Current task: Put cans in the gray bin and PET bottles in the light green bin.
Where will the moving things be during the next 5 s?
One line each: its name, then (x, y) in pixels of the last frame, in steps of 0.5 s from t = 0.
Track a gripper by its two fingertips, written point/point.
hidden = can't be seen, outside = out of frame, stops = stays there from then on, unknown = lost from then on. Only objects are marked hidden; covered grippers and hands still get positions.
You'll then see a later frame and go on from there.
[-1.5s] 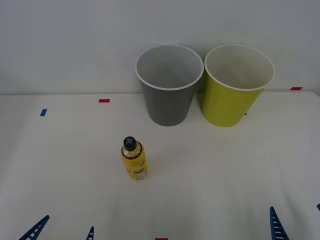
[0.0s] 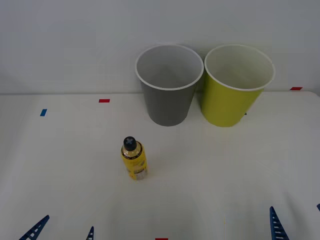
robot's left gripper: (90, 229)/(49, 218) (90, 229)/(49, 218) (90, 229)/(49, 218) (92, 225)/(54, 208) (112, 217)/(81, 191) (127, 201)/(101, 174) (141, 190)/(117, 164) (145, 175)/(120, 152) (150, 163)/(124, 142) (151, 159)/(129, 142) (142, 153)/(138, 149)

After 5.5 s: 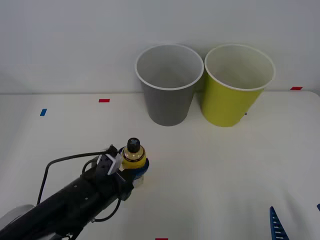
yellow-labelled PET bottle with black cap: (134, 162) (120, 150) (105, 110) (119, 47) (161, 16) (214, 7) (253, 12) (248, 19) (249, 25) (253, 28) (253, 28)
robot's left gripper: (144, 156)/(140, 152) (131, 145)/(126, 141) (117, 109)/(112, 104) (130, 43)/(124, 37) outside outside outside (260, 4)/(254, 2) (261, 7)/(254, 5) (267, 15)/(260, 12) (267, 14)/(260, 12)

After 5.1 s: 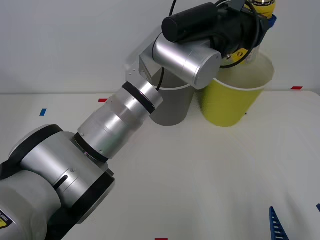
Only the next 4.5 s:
yellow-labelled PET bottle with black cap: (254, 28) (226, 80) (223, 83) (222, 84) (221, 84) (220, 84) (223, 84) (231, 85) (235, 88) (232, 88)
robot's left gripper: (268, 15)/(260, 11) (297, 27)/(257, 8) (269, 23)/outside (162, 73)/(123, 51) (130, 110)/(93, 89) (118, 114)/(78, 97) (105, 171)/(69, 160) (85, 201)/(46, 194) (75, 215)/(34, 211) (75, 215)/(34, 212)

